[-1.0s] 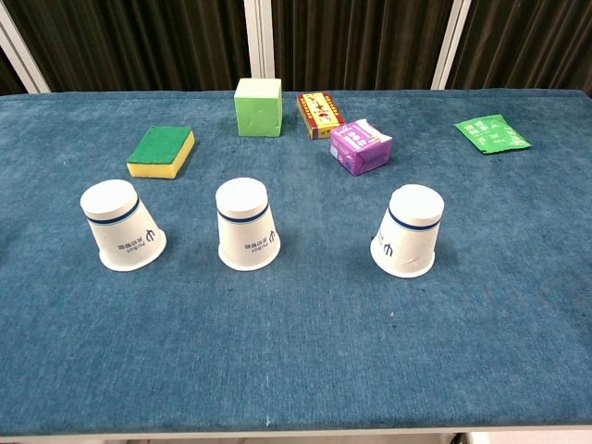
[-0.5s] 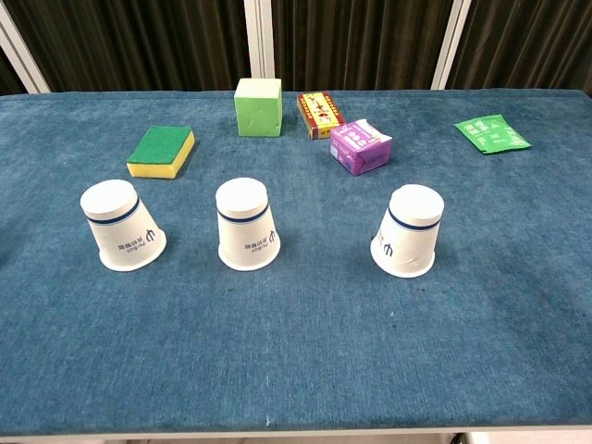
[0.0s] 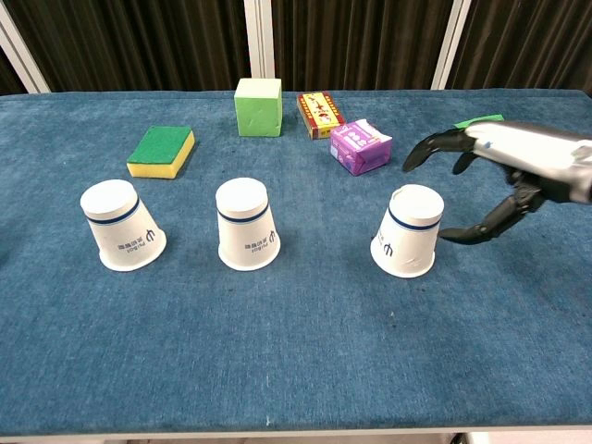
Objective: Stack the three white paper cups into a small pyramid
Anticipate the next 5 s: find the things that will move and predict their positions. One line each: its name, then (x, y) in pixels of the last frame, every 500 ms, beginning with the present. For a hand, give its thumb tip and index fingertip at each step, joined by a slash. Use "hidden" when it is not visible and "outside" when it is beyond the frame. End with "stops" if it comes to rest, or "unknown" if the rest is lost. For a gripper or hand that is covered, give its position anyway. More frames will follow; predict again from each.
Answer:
white paper cup: (407, 232) (404, 231) (341, 201) (310, 218) (303, 228) stops
white paper cup: (122, 227) (122, 227) (122, 227) (122, 227) (122, 227) (122, 227) (122, 227) (122, 227) (115, 218) (157, 153) (217, 144)
left robot hand: outside outside outside outside outside outside (43, 246)/(100, 141) (93, 251)/(141, 168) (107, 238)/(132, 180) (151, 173)/(173, 109) (213, 164)/(234, 90)
right robot hand: (439, 234)/(405, 169) (415, 232)/(390, 191) (353, 201)/(329, 158) (317, 218)/(295, 177) (315, 228)/(283, 158) (383, 172)/(337, 80) outside outside outside outside outside

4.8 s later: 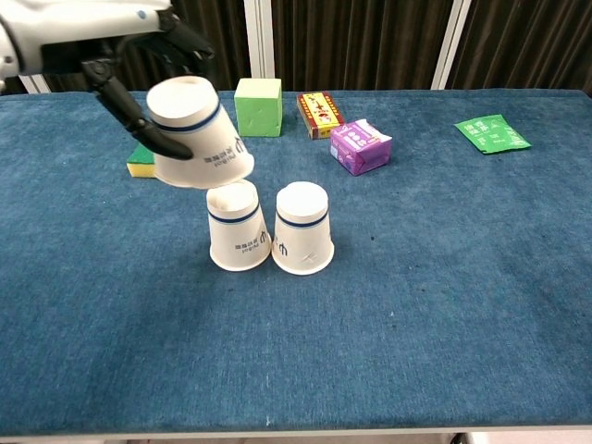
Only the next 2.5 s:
white paper cup: (197, 134) (246, 158) (258, 162) stops
left robot hand: (191, 154)/(209, 78) (245, 179)/(272, 109) (254, 181)/(282, 115) (251, 184)/(282, 113) (248, 191)/(307, 96) (150, 91)/(176, 5)

